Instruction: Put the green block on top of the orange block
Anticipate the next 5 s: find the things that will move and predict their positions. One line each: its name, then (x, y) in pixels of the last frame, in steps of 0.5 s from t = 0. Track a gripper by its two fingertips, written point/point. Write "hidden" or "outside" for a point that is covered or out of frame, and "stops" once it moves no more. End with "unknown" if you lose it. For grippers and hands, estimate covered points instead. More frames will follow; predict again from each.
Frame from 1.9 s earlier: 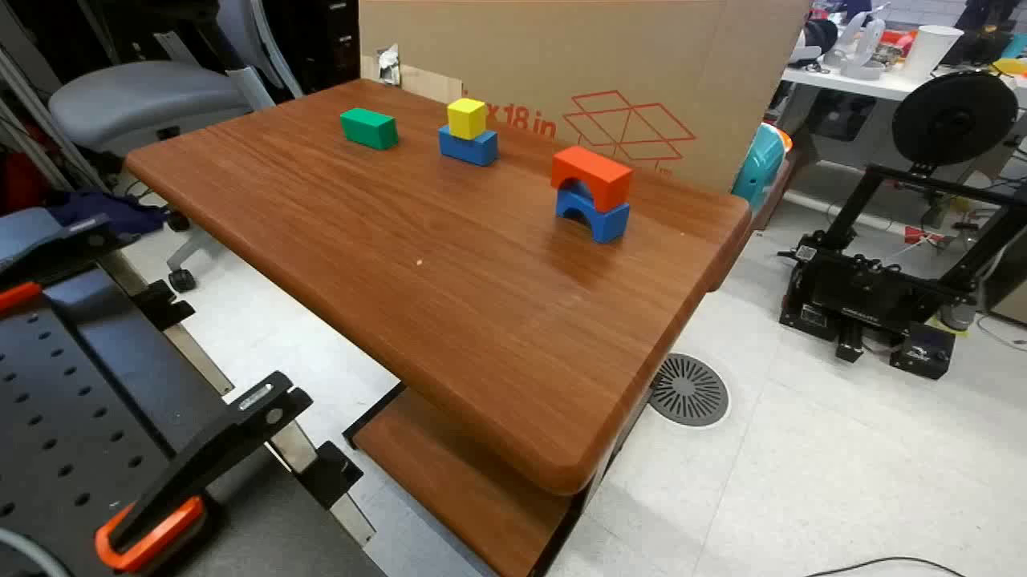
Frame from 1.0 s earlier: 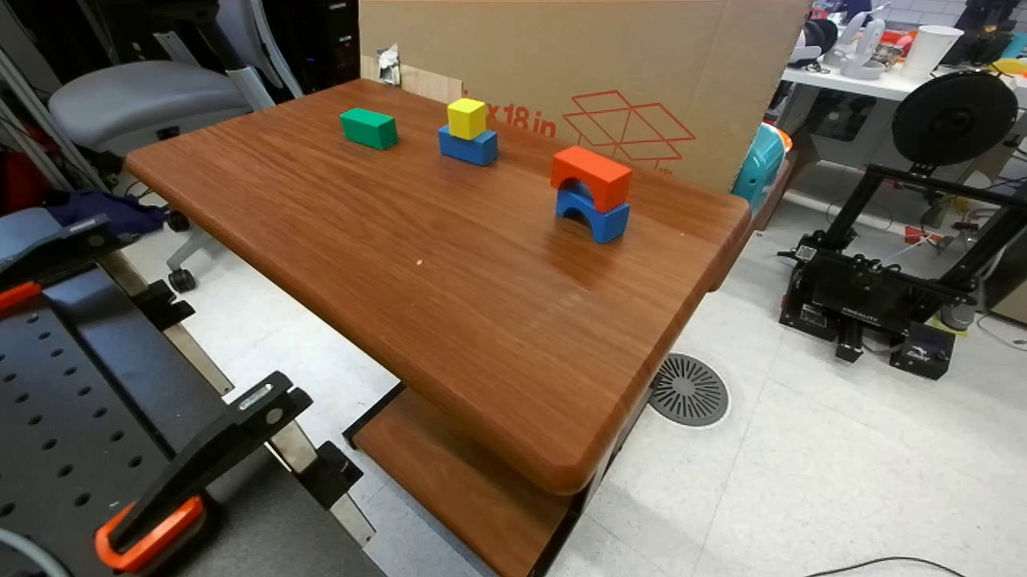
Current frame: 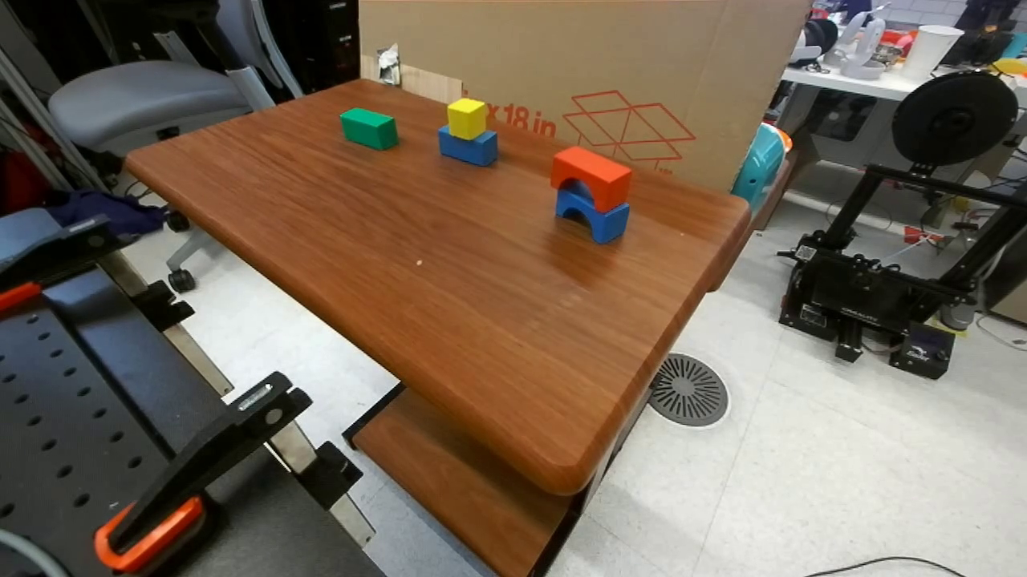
green rectangular block: (369, 128) (369, 128) (369, 128) (369, 128) (369, 128) (369, 128) (369, 129) (368, 126) (383, 121) (432, 118) (497, 101)
gripper: outside (322, 37)/(229, 43) (345, 97)/(272, 87) (369, 109)/(305, 96) (382, 119)/(323, 105) (388, 115)/(329, 102) (395, 127)/(339, 113) (390, 135)/(352, 125) (403, 127)/(362, 117) (459, 136)/(410, 122) (530, 125)/(476, 103)

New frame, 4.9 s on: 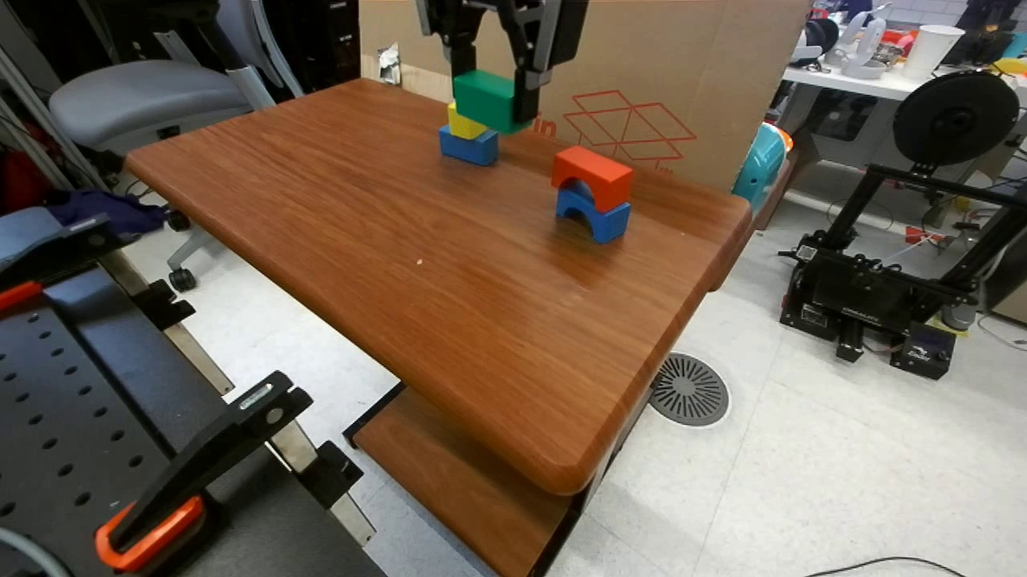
green rectangular block: (491, 101) (537, 104) (568, 111) (576, 123) (582, 134) (586, 140) (591, 140) (595, 139) (598, 144) stops
gripper: (521, 126)/(467, 105) (585, 123)/(527, 98) (597, 142)/(540, 115) (604, 152)/(549, 125) (610, 164)/(557, 137) (612, 168)/(560, 141) (617, 171)/(564, 143) (626, 166)/(572, 139) (624, 172)/(571, 144) (644, 162)/(566, 124) (636, 80)/(544, 56)

